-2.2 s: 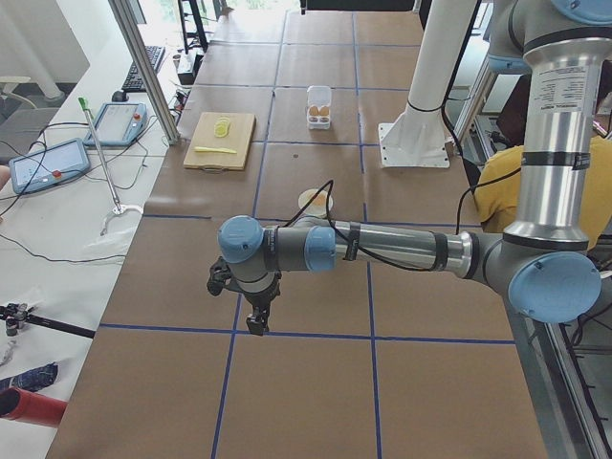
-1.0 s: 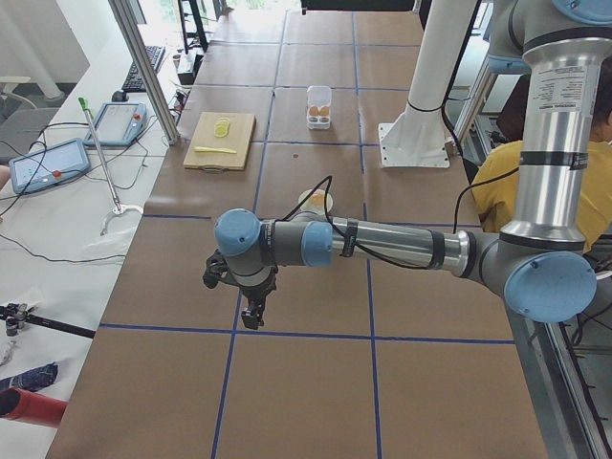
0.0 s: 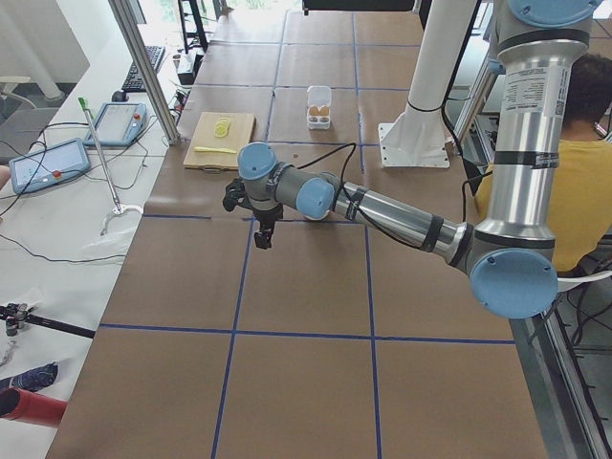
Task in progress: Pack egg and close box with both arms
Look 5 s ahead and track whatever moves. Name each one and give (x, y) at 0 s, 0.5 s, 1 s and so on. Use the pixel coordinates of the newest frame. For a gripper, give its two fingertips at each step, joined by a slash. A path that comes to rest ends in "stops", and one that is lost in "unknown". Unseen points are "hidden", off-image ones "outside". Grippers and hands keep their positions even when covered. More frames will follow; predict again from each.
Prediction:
robot's left gripper: (267, 248)/(278, 221) (299, 217)/(302, 192) (313, 205)/(316, 185) (315, 204)/(318, 188) (314, 206)/(316, 190) (314, 206)/(317, 190) (315, 207)/(317, 191) stops

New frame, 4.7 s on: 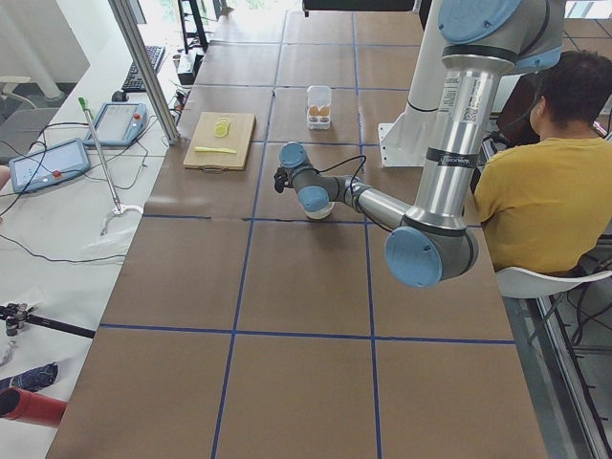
robot's left gripper: (315, 207)/(317, 194) (315, 207)/(317, 196) (316, 205)/(318, 194) (319, 195)/(321, 184) (311, 157)/(313, 147) (318, 132)/(319, 122) (322, 121)/(324, 112) (320, 116)/(322, 106) (321, 113)/(323, 104) (321, 115)/(322, 105) (319, 118)/(322, 101)

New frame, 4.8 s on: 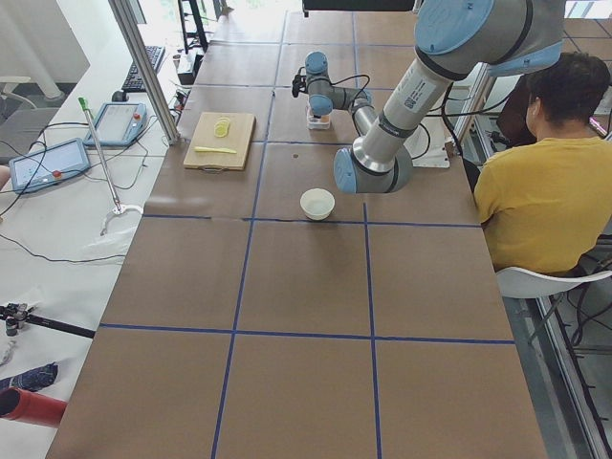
robot's left gripper: (319, 117)/(322, 102) (316, 118)/(320, 101) (305, 129)/(310, 111) (290, 136)/(296, 117) (285, 139)/(291, 119) (280, 144)/(287, 124) (273, 168)/(283, 149) (253, 215)/(270, 195) (223, 270)/(247, 249) (223, 310)/(245, 282) (242, 320)/(255, 288)
robot's right gripper: (307, 19)/(305, 14) (306, 23)/(305, 18) (306, 48)/(306, 44) (315, 77)/(317, 73) (316, 102)/(319, 97) (315, 103)/(320, 98) (315, 85)/(320, 79) (307, 50)/(310, 44) (301, 21)/(302, 14) (306, 8)/(305, 1) (307, 9)/(306, 2)

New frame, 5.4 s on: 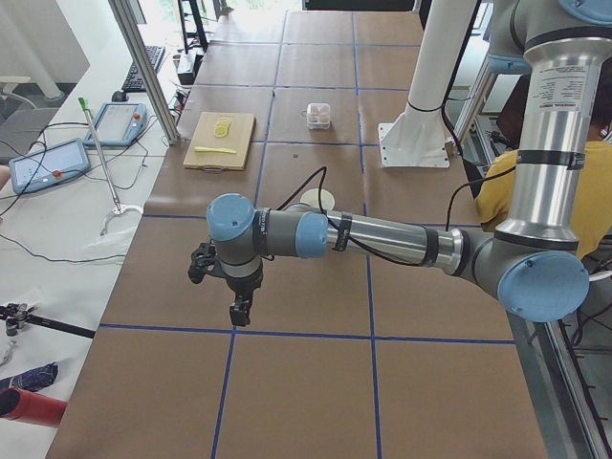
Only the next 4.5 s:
robot's left gripper: (247, 323)/(257, 290) (244, 323)/(251, 289) (248, 319)/(252, 285) (242, 320)/(246, 287) (237, 311)/(243, 278) stops

